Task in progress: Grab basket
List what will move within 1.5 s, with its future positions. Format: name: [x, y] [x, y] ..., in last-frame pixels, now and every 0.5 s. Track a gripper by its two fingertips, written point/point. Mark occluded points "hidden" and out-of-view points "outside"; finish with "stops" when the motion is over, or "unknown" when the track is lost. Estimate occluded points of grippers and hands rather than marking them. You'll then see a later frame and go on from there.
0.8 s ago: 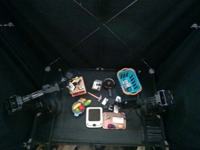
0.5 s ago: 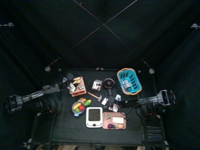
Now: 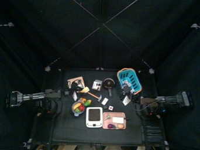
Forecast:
robot's left gripper: [85, 90]/[86, 95] [86, 95]/[87, 101] [86, 97]/[86, 103] [86, 97]/[86, 103]
robot's right gripper: [118, 97]/[122, 92] [121, 91]/[126, 88] [121, 91]/[126, 88] [120, 90]/[125, 88]

